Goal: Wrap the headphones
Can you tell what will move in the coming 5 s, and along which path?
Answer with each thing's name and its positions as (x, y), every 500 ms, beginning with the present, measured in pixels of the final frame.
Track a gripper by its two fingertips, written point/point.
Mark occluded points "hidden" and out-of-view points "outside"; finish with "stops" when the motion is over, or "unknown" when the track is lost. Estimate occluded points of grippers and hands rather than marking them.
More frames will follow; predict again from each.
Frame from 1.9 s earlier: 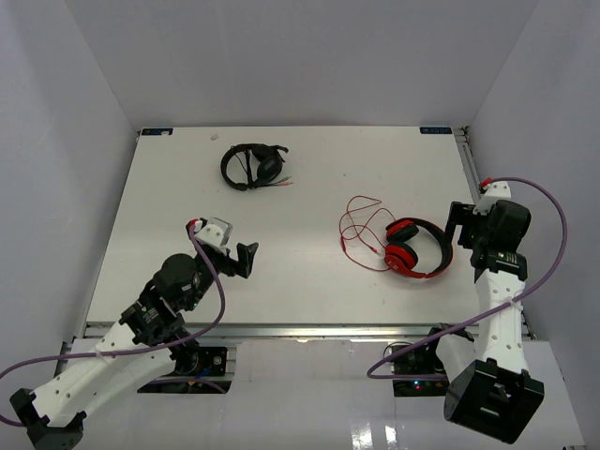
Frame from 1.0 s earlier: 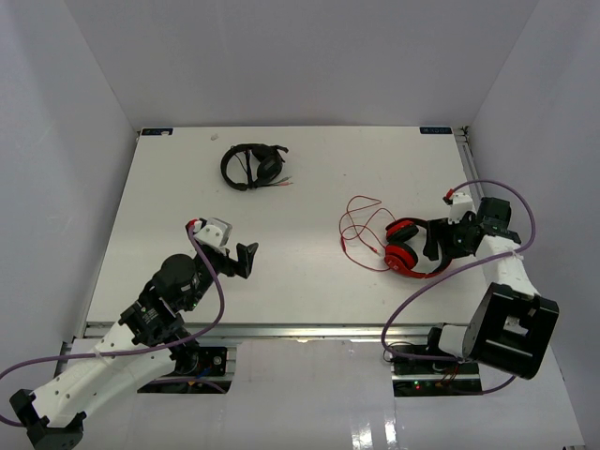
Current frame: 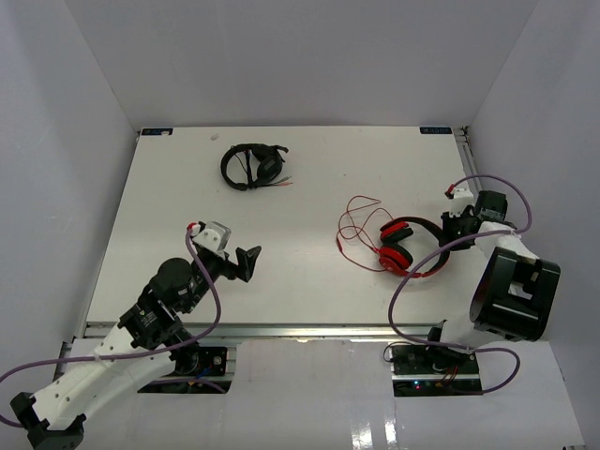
red headphones with cable: (410, 247) (360, 206) (354, 171) (357, 159) (363, 156) (364, 161) (363, 168) (357, 195) (362, 238) (352, 259) (341, 274)
robot's left gripper: (230, 229)/(260, 245) (263, 241)/(284, 268) (277, 245)/(294, 274) (276, 240)/(297, 265) (292, 251)/(298, 260) (297, 248)/(309, 265) (307, 253)/(307, 253) (301, 255)/(301, 255) (273, 206)/(273, 206) (267, 190)/(267, 190) (272, 196)/(272, 196)
robot's right gripper: (440, 243)/(441, 243) (385, 180)/(386, 179) (381, 135)/(383, 134) (385, 132)/(386, 131) (391, 132)/(392, 131) (389, 136)/(391, 135) (387, 145)/(389, 144) (376, 168)/(377, 167) (379, 194)/(380, 193) (368, 216)/(369, 215) (345, 228)/(346, 226)

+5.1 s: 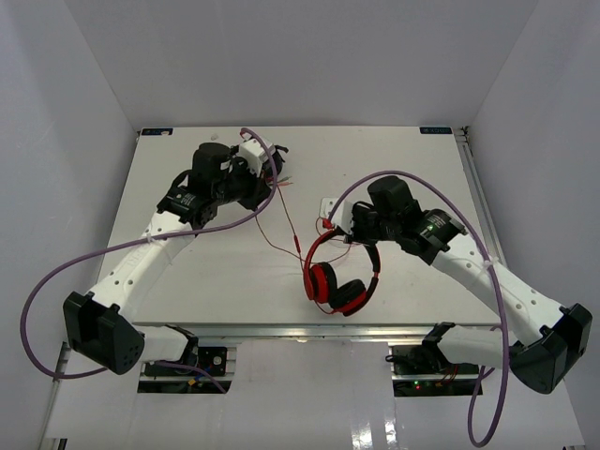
red headphones with cable: (339, 277) (340, 280) (337, 282) (337, 265) (341, 239) (336, 216) (336, 202) (349, 189) (348, 178) (349, 170) (353, 168)
robot's left gripper: (272, 192)/(272, 192) (272, 190)/(272, 190) (274, 189)/(274, 189) (274, 186)/(274, 186) (276, 191)/(276, 191) (295, 200)/(295, 200) (328, 198)/(328, 198) (362, 213)/(362, 213) (367, 235)/(367, 235) (360, 246)/(360, 246) (348, 245)/(348, 245)
robot's right gripper: (343, 231)/(343, 229) (343, 235)/(343, 233) (337, 238)/(337, 236) (348, 220)/(349, 218) (366, 197)/(366, 195) (366, 179)/(367, 178) (364, 179)/(365, 178) (375, 176)/(376, 175) (370, 176)/(371, 175) (376, 171)/(378, 171) (379, 169)/(380, 169)

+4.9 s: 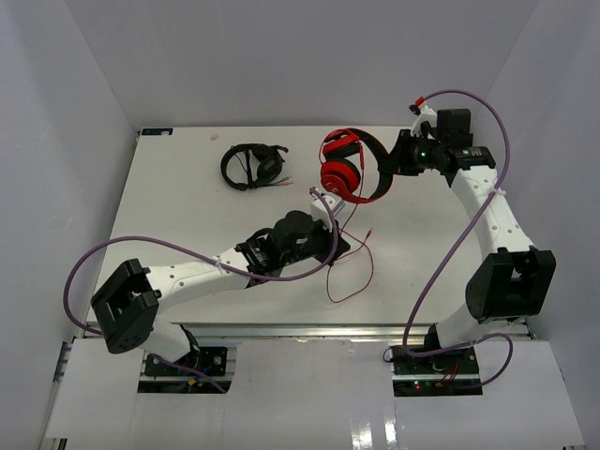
red headphones with cable: (352, 167) (354, 172) (355, 180) (355, 197) (348, 229) (347, 258) (348, 263) (350, 263) (349, 264) (348, 268) (349, 270)
robot's left gripper: (349, 245)/(349, 245) (344, 246)/(344, 246) (327, 236)/(327, 236) (301, 229)/(301, 229) (303, 232)/(303, 232) (298, 230)/(298, 230) (301, 224)/(301, 224) (291, 208)/(291, 208) (287, 207)/(287, 207) (302, 185)/(302, 185) (281, 183)/(281, 183)
robot's right gripper: (379, 168)/(380, 168) (376, 169)/(377, 169) (371, 175)/(371, 174) (371, 178)/(372, 178) (358, 196)/(359, 195) (359, 219)/(360, 218) (359, 224)/(360, 222) (366, 223)/(367, 221) (367, 220)/(368, 218) (357, 227)/(357, 225) (361, 228)/(361, 226)

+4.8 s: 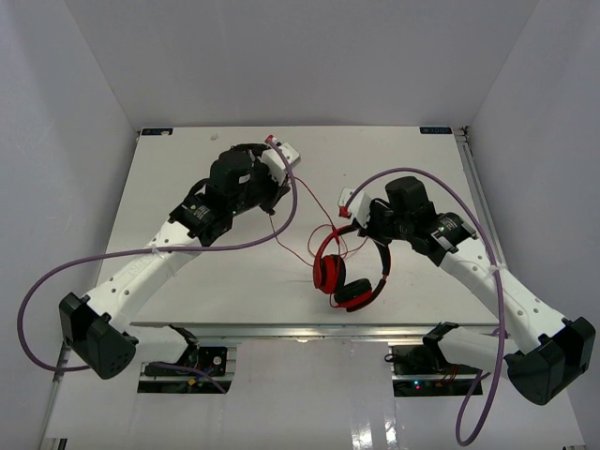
red headphones with cable: (349, 271) (350, 269) (346, 265) (346, 232) (347, 201) (347, 196) (351, 187) (357, 175) (364, 161) (369, 142) (367, 147)
robot's left gripper: (289, 187)/(289, 187) (268, 180)/(268, 180) (274, 196)/(274, 196) (287, 220)/(287, 220) (297, 227)/(297, 227) (299, 228)/(300, 228) (295, 237)/(296, 239) (293, 245)/(294, 246) (295, 248)/(295, 248) (312, 256)/(312, 256) (335, 267)/(335, 267)
robot's right gripper: (360, 229)/(361, 227) (361, 228)/(362, 226) (356, 229)/(356, 227) (358, 189)/(359, 188) (365, 174)/(366, 173) (364, 172)/(366, 171) (364, 168)/(365, 167) (374, 156)/(375, 156) (385, 149)/(387, 148) (399, 142)/(400, 142) (405, 150)/(407, 150)

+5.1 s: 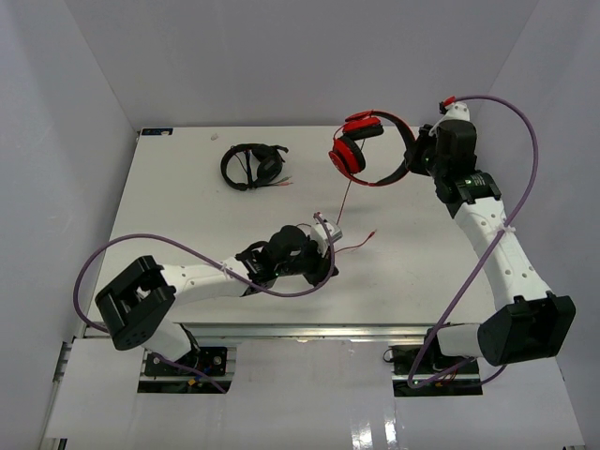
red headphones with cable: (367, 149) (361, 170) (358, 196) (352, 222) (347, 231) (343, 236) (340, 244) (341, 259) (343, 253) (344, 240) (345, 230)
robot's left gripper: (338, 272)/(338, 272) (350, 275)/(350, 275) (330, 248)/(330, 248) (325, 226)/(325, 226) (317, 215)/(317, 215) (315, 213)/(315, 213) (302, 215)/(302, 215) (286, 205)/(289, 208) (293, 226)/(294, 226) (306, 234)/(308, 236) (315, 230)/(320, 235)
robot's right gripper: (407, 153)/(409, 153) (400, 169)/(402, 169) (392, 181)/(394, 180) (371, 194)/(372, 193) (366, 200)/(368, 199) (365, 204)/(366, 202) (358, 209)/(359, 207) (353, 222)/(354, 220) (354, 217)/(355, 215) (354, 199)/(355, 197) (355, 192)/(356, 190)

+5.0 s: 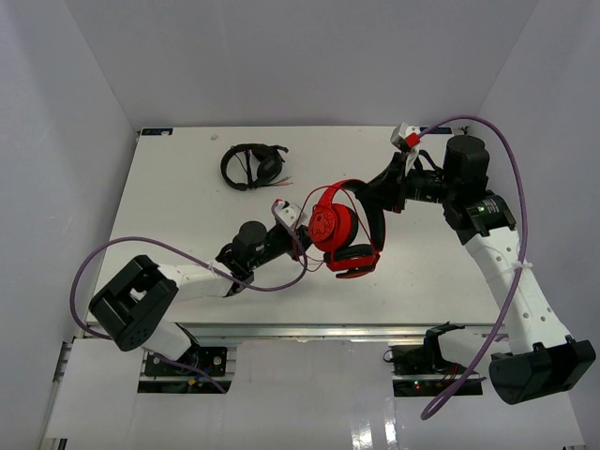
red headphones with cable: (345, 231) (346, 226) (347, 227) (347, 227) (346, 221) (347, 200) (354, 181) (364, 187) (362, 215) (356, 246) (352, 258)
robot's left gripper: (317, 230)/(321, 234) (288, 238)/(303, 258) (292, 227)/(309, 255) (315, 205)/(328, 230) (321, 234)/(321, 234) (326, 270)/(326, 270) (337, 290)/(337, 290) (345, 299)/(345, 299) (338, 267)/(338, 267) (322, 232)/(322, 232) (327, 225)/(327, 225)
robot's right gripper: (355, 192)/(356, 191) (357, 190)/(358, 188) (356, 191)/(357, 189) (356, 190)/(356, 189) (356, 190)/(357, 189) (365, 175)/(366, 174) (393, 165)/(395, 165) (410, 180)/(412, 180) (396, 197)/(397, 196) (376, 218)/(377, 216) (369, 223)/(369, 221)

